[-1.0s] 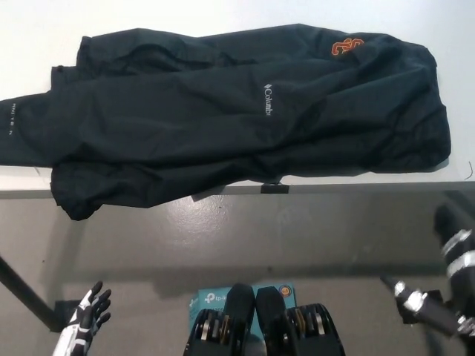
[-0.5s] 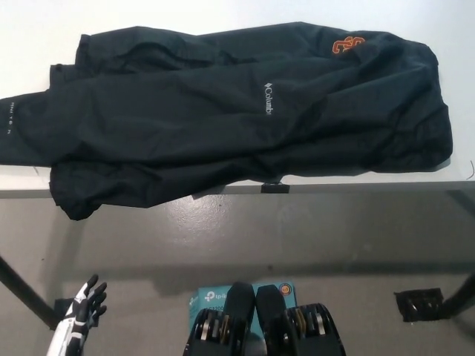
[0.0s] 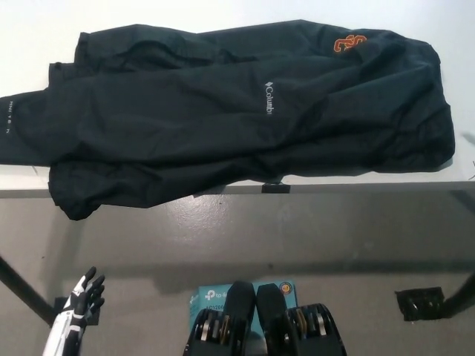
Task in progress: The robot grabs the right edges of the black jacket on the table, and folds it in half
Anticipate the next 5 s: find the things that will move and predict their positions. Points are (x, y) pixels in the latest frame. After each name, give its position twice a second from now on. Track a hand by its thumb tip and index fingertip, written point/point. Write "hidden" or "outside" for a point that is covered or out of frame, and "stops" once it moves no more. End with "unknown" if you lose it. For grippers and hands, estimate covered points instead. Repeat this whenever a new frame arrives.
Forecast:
black jacket: (230, 111) (230, 111) (230, 111) (230, 111) (229, 112) (229, 113) (223, 113) (198, 113) (189, 113) (196, 109) (227, 105)
left robot hand: (82, 293)/(94, 268) (79, 290)/(90, 264) (77, 285)/(87, 259) (77, 284)/(87, 257) (77, 280)/(87, 254) (77, 277)/(87, 251) (77, 275)/(88, 247) (77, 270)/(87, 241) (76, 263)/(87, 234) (75, 257)/(85, 227) (74, 256)/(85, 226)
right robot hand: outside (432, 108)/(454, 91) (432, 105)/(451, 89) (427, 92)/(442, 80) (412, 94)/(426, 88) (410, 108)/(426, 96) (397, 100)/(416, 95) (352, 110)/(376, 102) (336, 105)/(359, 103) (362, 85)/(380, 88) (410, 47)/(425, 53)

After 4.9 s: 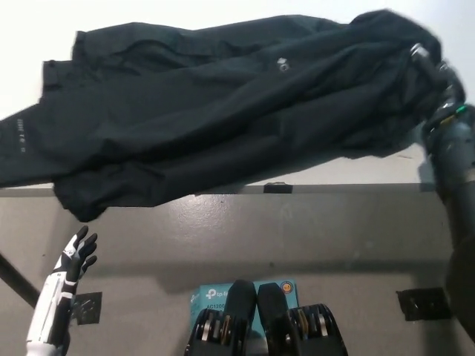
black jacket: (221, 108) (250, 96) (212, 98) (165, 104) (157, 111) (183, 119) (183, 122) (184, 121) (186, 120) (184, 121) (180, 123)
left robot hand: (75, 257)/(85, 227) (72, 252)/(82, 220) (71, 252)/(81, 219) (69, 250)/(79, 216) (64, 247)/(75, 210) (64, 239)/(76, 199) (69, 232)/(79, 191) (82, 225)/(90, 184) (85, 225)/(95, 186) (88, 224)/(97, 189) (80, 221)/(92, 188)
right robot hand: (410, 47)/(425, 53) outside outside outside (72, 86)/(69, 32) (159, 131)/(153, 83) (139, 94)/(123, 27) (115, 103)/(69, 30) (224, 46)/(230, 11) (363, 87)/(382, 9) (416, 201)/(442, 96)

